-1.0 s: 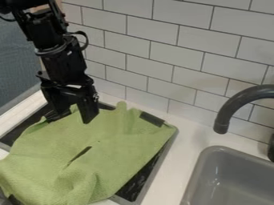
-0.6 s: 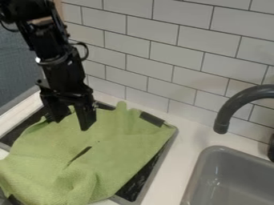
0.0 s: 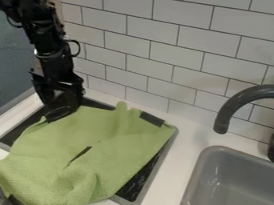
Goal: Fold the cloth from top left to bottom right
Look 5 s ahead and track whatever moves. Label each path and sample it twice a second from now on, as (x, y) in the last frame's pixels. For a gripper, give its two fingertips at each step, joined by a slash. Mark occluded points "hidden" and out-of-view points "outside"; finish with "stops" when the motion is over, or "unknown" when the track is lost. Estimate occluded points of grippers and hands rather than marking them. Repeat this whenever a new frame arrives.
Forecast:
green cloth: (81, 152) (81, 152) (81, 152) (81, 152) (81, 151) (81, 148) (86, 156) (87, 161) stops
black robot gripper: (48, 104)/(75, 110) (44, 105)/(70, 109) (47, 117)/(66, 119) (54, 119)/(62, 120) (57, 113)/(63, 113) (62, 104)/(69, 103) (81, 120)/(88, 120) (85, 153)/(93, 153) (84, 160)/(96, 161) (82, 143)/(108, 153) (80, 115)/(110, 124)

